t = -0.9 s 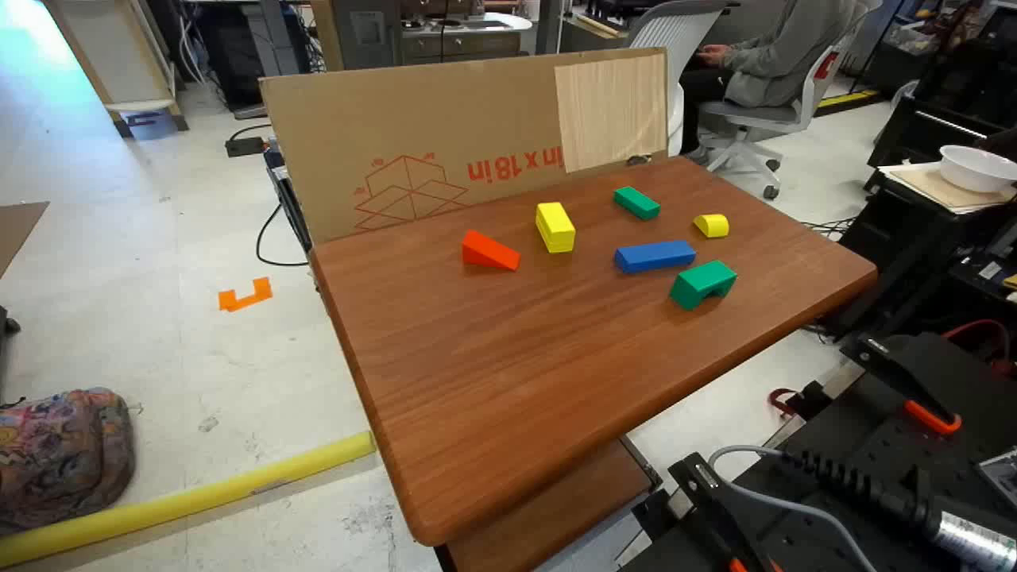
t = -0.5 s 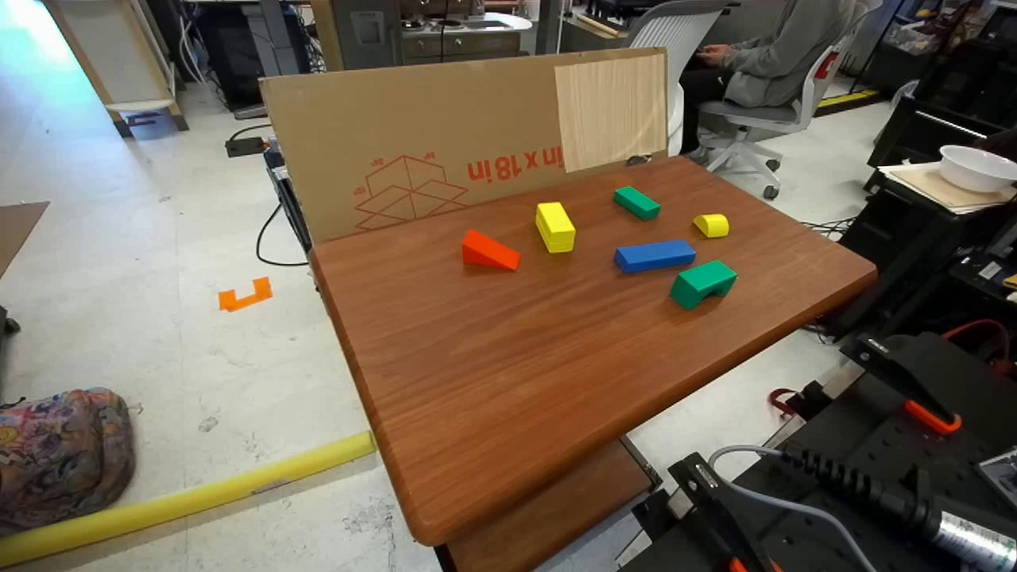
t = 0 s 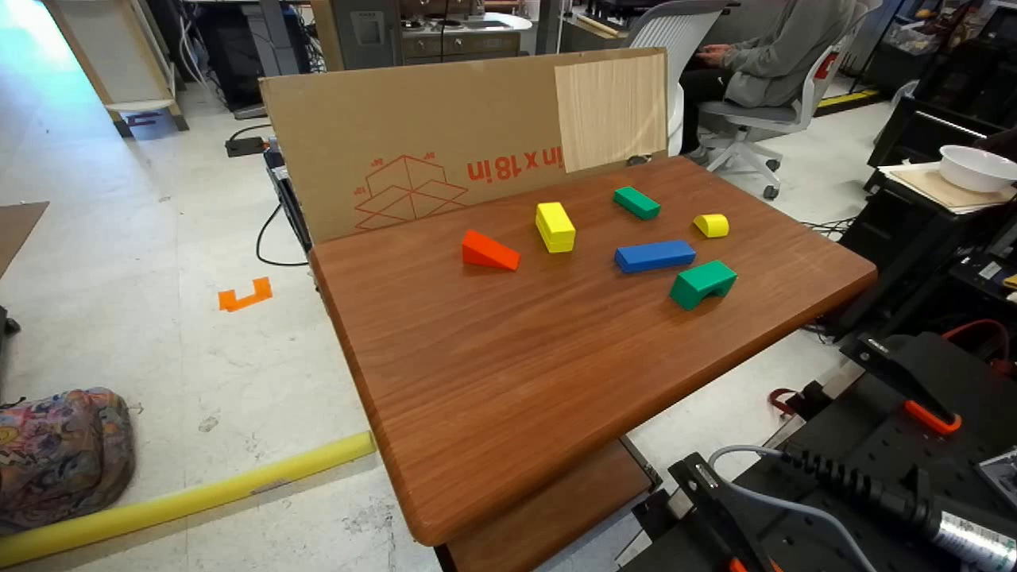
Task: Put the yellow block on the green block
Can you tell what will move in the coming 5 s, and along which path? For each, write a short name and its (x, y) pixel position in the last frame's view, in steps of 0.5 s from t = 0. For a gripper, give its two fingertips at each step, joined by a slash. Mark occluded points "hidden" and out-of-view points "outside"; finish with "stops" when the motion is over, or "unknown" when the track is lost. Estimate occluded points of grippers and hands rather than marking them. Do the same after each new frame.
yellow rectangular block: (555, 227) (555, 227) (555, 227) (555, 227) (555, 227) (548, 227) (553, 237) (614, 270) (662, 244) (689, 219) (679, 204)
gripper: outside (682, 71)/(551, 78) (593, 183)/(502, 197) (588, 190)/(515, 205) (589, 214)/(522, 231) (564, 232)/(535, 240) (550, 228)/(527, 237) (635, 279)/(618, 299) (703, 258)/(704, 283) (677, 211)/(688, 232) (667, 194)/(685, 211)

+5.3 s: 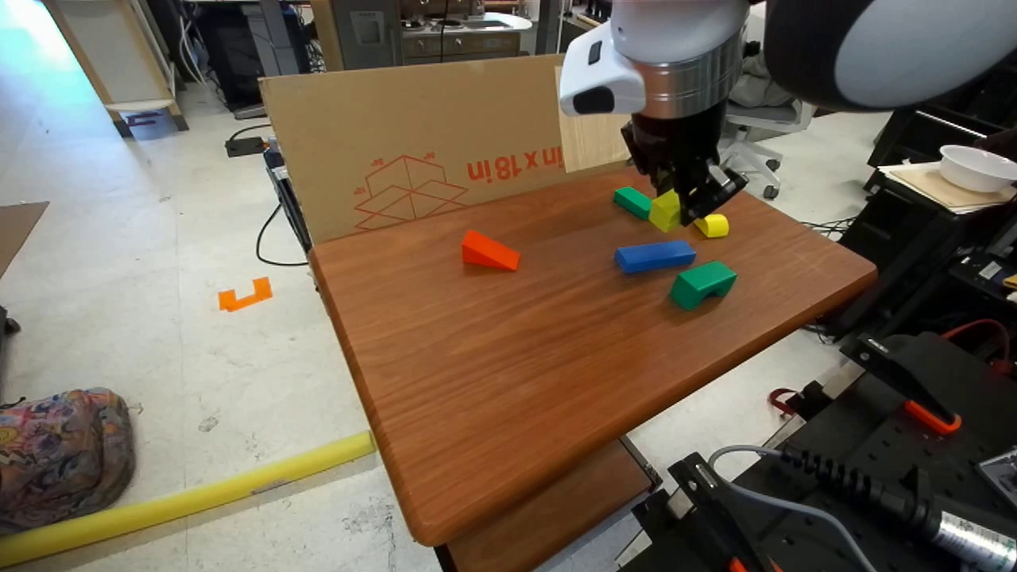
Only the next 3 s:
yellow rectangular block: (680, 205) (679, 218) (677, 230) (683, 244) (701, 258) (714, 263) (714, 261)
gripper: (667, 203)/(687, 218) (672, 251)/(690, 268) (671, 241)/(686, 259) (669, 237)/(683, 255) (696, 264)/(710, 283) (709, 262)/(721, 281) (707, 248)/(729, 288)

